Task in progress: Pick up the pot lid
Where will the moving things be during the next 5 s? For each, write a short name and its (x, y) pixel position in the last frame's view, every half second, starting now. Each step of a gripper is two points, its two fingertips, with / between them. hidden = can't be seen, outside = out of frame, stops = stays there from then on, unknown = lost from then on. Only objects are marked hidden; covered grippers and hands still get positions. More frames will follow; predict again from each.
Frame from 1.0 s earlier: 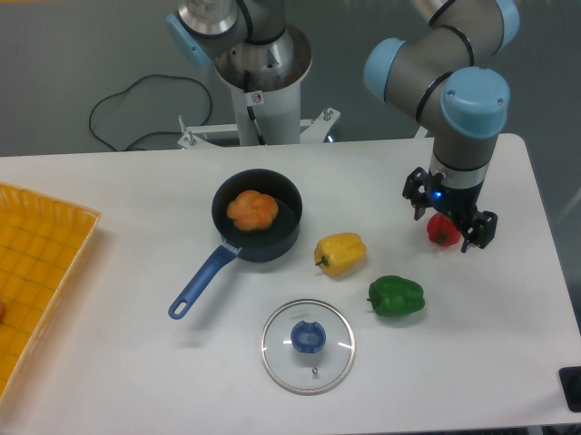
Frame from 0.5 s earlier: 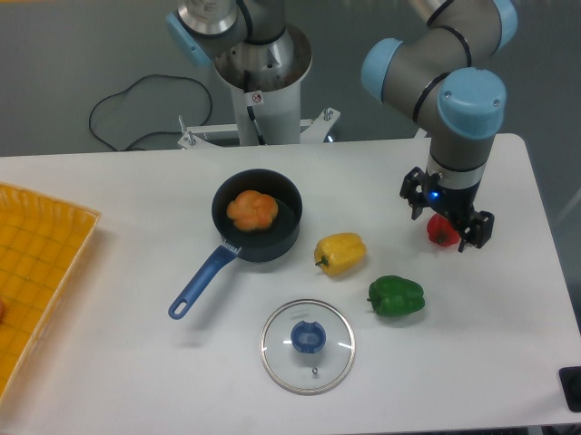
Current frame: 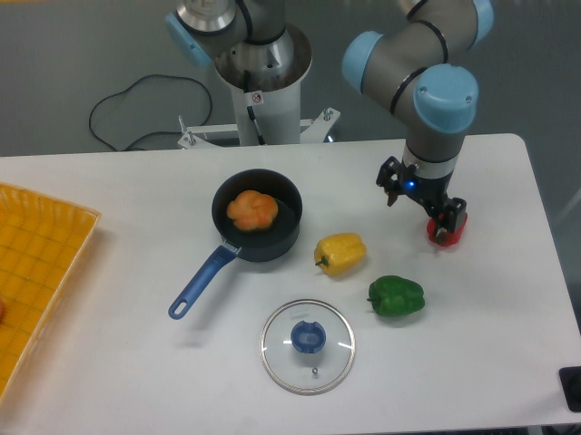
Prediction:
gripper: (432, 230)/(392, 202) (412, 233)/(368, 211) (390, 267)/(341, 250) (368, 292)/(318, 278) (345, 307)/(297, 293) (336, 327)/(288, 313) (337, 332)/(288, 319) (331, 341)/(283, 328) (331, 341)/(283, 328) (330, 347)/(283, 333) (327, 347)/(285, 335)

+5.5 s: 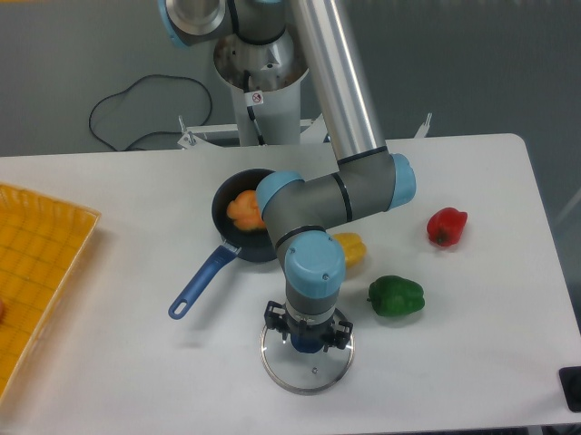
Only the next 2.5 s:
glass pot lid with blue knob: (308, 346) (306, 346) (309, 343) (310, 333) (310, 315) (310, 305)
gripper: (325, 347)/(287, 336) (323, 346)/(290, 337) (322, 344)/(297, 337) (323, 338)/(297, 331) (324, 318)/(297, 312) (326, 292)/(298, 285)

